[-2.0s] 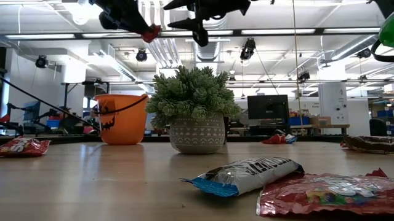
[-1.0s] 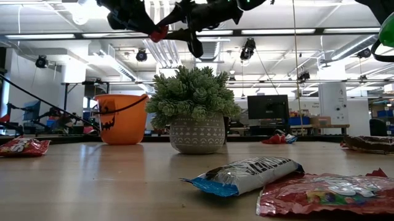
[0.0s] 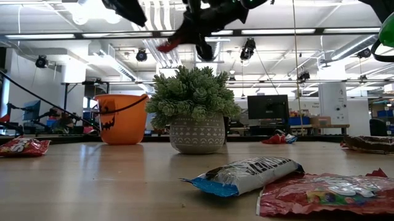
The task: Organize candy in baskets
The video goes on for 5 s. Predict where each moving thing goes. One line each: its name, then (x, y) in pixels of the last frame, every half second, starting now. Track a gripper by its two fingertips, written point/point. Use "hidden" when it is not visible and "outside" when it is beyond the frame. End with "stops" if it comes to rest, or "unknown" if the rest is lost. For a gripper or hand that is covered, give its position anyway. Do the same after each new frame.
red candy packet: (169, 45) hidden hidden hidden hidden (172, 58) (163, 59) (153, 60) (145, 57) (138, 50) (137, 36)
robot's left gripper: (144, 25)/(146, 21) (122, 43)/(123, 43) (116, 46)/(119, 47) (108, 50)/(112, 52) (107, 50)/(110, 52) (100, 51)/(103, 53) (95, 51)/(99, 54) (92, 52)/(96, 56) (92, 53)/(96, 56) (98, 53)/(102, 56) (119, 44)/(120, 40)
robot's right gripper: (170, 39)/(170, 40) (198, 69)/(199, 69) (207, 76)/(207, 76) (199, 79)/(199, 79) (190, 73)/(190, 73) (177, 56)/(178, 57) (158, 51)/(158, 51) (151, 56)/(151, 56) (150, 53)/(150, 54) (140, 42)/(140, 43) (143, 29)/(143, 30)

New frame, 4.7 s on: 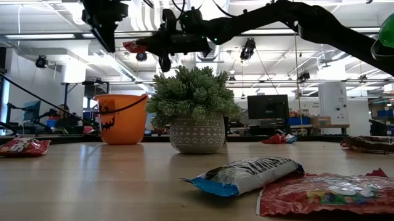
red candy packet: (135, 47) (139, 29) (141, 21) (140, 21) (140, 22) (135, 36) (120, 62) (117, 70) hidden hidden hidden
robot's left gripper: (110, 52)/(113, 53) (124, 37)/(124, 29) (138, 26)/(137, 16) (142, 24)/(141, 18) (141, 24)/(141, 23) (136, 35)/(136, 35) (118, 62)/(118, 62) (116, 70)/(117, 69) (132, 63)/(132, 57) (138, 53)/(138, 48) (136, 48)/(136, 42)
robot's right gripper: (139, 41)/(139, 41) (146, 19)/(145, 20) (145, 14)/(144, 15) (143, 14)/(143, 15) (142, 17)/(142, 18) (145, 15)/(145, 25) (160, 18)/(161, 30) (175, 13)/(177, 24) (228, 49)/(232, 53) (248, 66)/(253, 69) (264, 77)/(270, 80)

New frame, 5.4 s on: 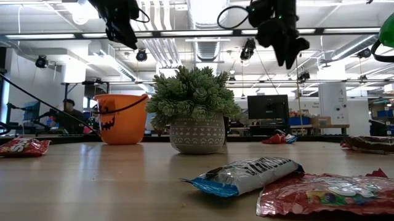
brown candy bar: (372, 144) (372, 144) (372, 144) (372, 144) (372, 144) (372, 144) (372, 144) (372, 144) (370, 139) (360, 114) hidden
robot's left gripper: (136, 48)/(136, 42) (134, 50)/(136, 44) (130, 52)/(131, 47) (127, 53)/(128, 47) (127, 53)/(127, 47) (126, 53)/(127, 47) (125, 53)/(125, 48) (125, 53)/(125, 48) (124, 54)/(124, 48) (121, 54)/(122, 48) (116, 58)/(117, 53)
robot's right gripper: (282, 66)/(288, 70) (302, 69)/(308, 72) (302, 71)/(308, 75) (322, 57)/(326, 63) (356, 80)/(359, 86) (373, 109)/(375, 114) (374, 126)/(378, 131) (379, 140)/(384, 145) (383, 142)/(383, 142) (357, 111)/(358, 111) (342, 33)/(342, 33)

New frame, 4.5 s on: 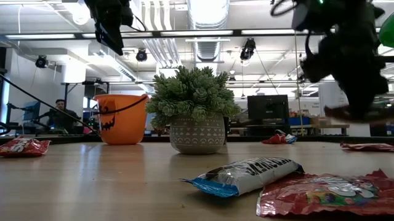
green bucket: (389, 37) (389, 37) (389, 37) (389, 37) (389, 37) (387, 60) (385, 83) stops
robot's left gripper: (121, 54)/(122, 48) (116, 58)/(117, 53) (116, 58)/(117, 53) (116, 58)/(117, 53) (114, 58)/(115, 53) stops
robot's right gripper: (357, 111)/(358, 111) (342, 33)/(342, 33) outside outside outside outside (342, 43)/(349, 56) (290, 77)/(299, 80) (281, 95)/(292, 98) (284, 125)/(296, 125) (284, 132)/(296, 132)

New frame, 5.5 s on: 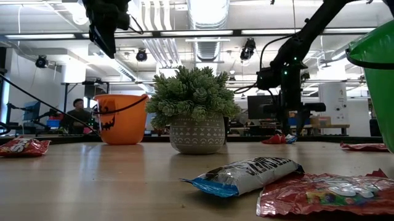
blue and silver candy bar: (290, 139) (291, 139) (292, 138) (273, 113) (254, 89) hidden hidden hidden hidden hidden hidden
robot's left gripper: (113, 58)/(114, 53) (112, 58)/(114, 53) (112, 58)/(114, 53) (112, 58)/(114, 53) (112, 58)/(114, 53) (112, 58)/(114, 53) (110, 60)/(112, 56) (111, 58)/(113, 54) (110, 56)/(111, 51) (103, 41)/(104, 32) (73, 38)/(70, 26)
robot's right gripper: (286, 139)/(298, 138) (286, 145)/(295, 145) (291, 143)/(292, 143) (274, 101)/(275, 102) (261, 85)/(262, 85) (225, 82)/(225, 82) (211, 81)/(211, 81) (207, 77)/(213, 82) (208, 72)/(214, 77) (214, 64)/(219, 70) (233, 57)/(239, 62)

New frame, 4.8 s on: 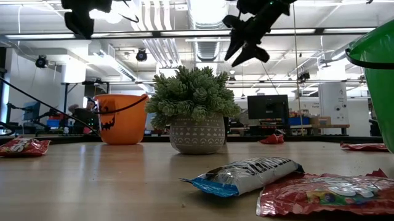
robot's left gripper: (89, 38)/(89, 28) (48, 42)/(41, 27) (35, 39)/(20, 19) (7, 56)/outside (2, 83)/outside outside outside outside outside outside outside
robot's right gripper: (225, 60)/(231, 66) (239, 49)/(245, 55) (252, 44)/(257, 50) (273, 36)/(278, 42) (282, 15)/(287, 23) (283, 7)/(288, 16) stops

